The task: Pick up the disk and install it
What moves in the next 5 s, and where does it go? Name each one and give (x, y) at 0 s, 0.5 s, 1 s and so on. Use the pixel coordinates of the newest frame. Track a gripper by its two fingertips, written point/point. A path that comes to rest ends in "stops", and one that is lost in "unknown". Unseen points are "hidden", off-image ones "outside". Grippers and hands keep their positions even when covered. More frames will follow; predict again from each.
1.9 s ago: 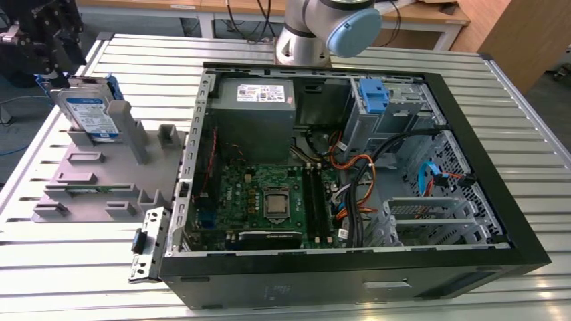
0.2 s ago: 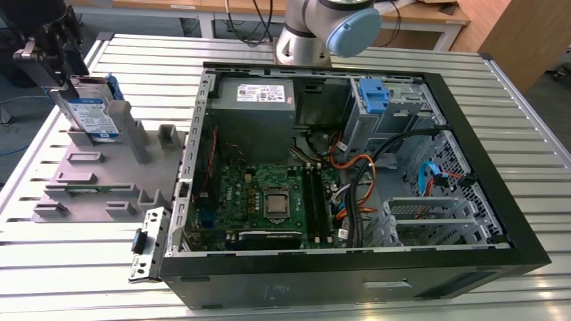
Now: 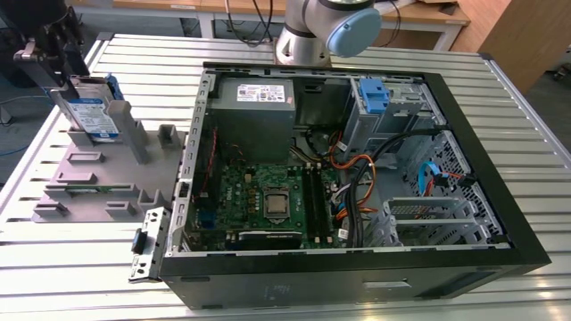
black two-finger gripper: (70, 98)/(83, 76) (72, 100)/(84, 78) (74, 102)/(86, 80) (75, 103)/(87, 80) (76, 103)/(87, 81) (76, 103)/(87, 81) (76, 103)/(87, 81) (77, 99)/(84, 86) stops

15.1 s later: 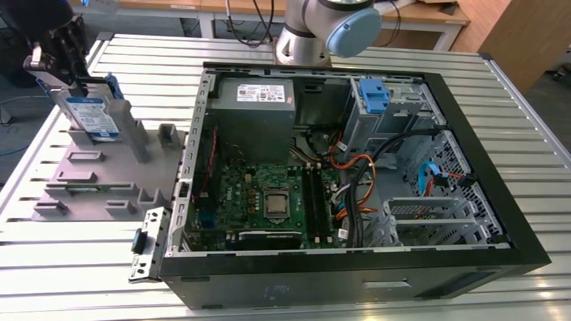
hard disk in blue caddy: (92, 109) (91, 108) (91, 107) (90, 106) (89, 104) (88, 103) (87, 102) (87, 102) (87, 102) (86, 100) (85, 98)
black two-finger gripper: (79, 96)/(83, 87) (78, 95)/(82, 86) (78, 95)/(82, 86) (77, 94)/(82, 85) (76, 92)/(80, 83) (75, 90)/(79, 81) (74, 88)/(79, 79) (74, 88)/(79, 79) (73, 88)/(79, 79) (72, 86)/(77, 77) (70, 84)/(75, 75)

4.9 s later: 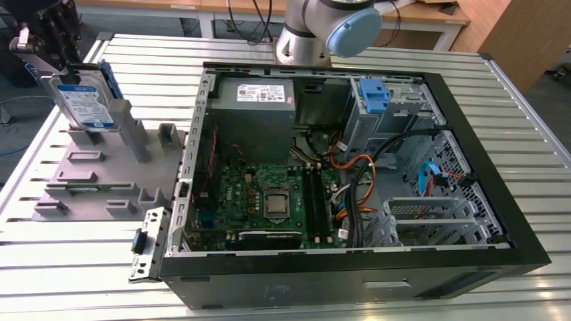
hard disk in blue caddy: (85, 98) (84, 97) (83, 96) (83, 95) (82, 94) (79, 88) (75, 81) (72, 73) (68, 66) (64, 59) (60, 52)
black two-finger gripper: (70, 84)/(75, 75) (70, 83)/(74, 74) (69, 82)/(73, 73) (68, 81)/(72, 72) (67, 80)/(72, 71) (63, 73)/(67, 64) (57, 64)/(62, 55) (52, 56)/(57, 47) (47, 47)/(52, 38) (42, 39)/(47, 30) (36, 31)/(42, 22)

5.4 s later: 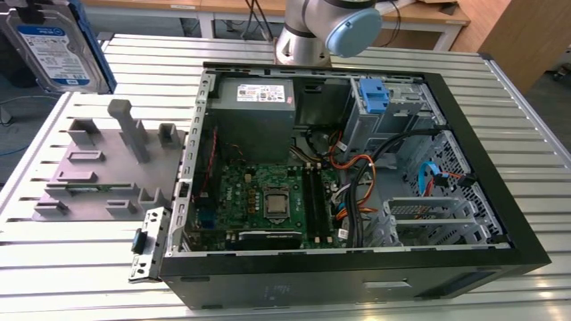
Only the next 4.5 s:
hard disk in blue caddy: (56, 46) (56, 46) (55, 44) (52, 39) (50, 33) (47, 30) (45, 26) (43, 23) stops
black two-finger gripper: (32, 24)/(37, 15) (32, 23)/(37, 14) (30, 21)/(36, 12) (26, 14)/(32, 7) (22, 8)/(28, 1) outside outside outside outside outside

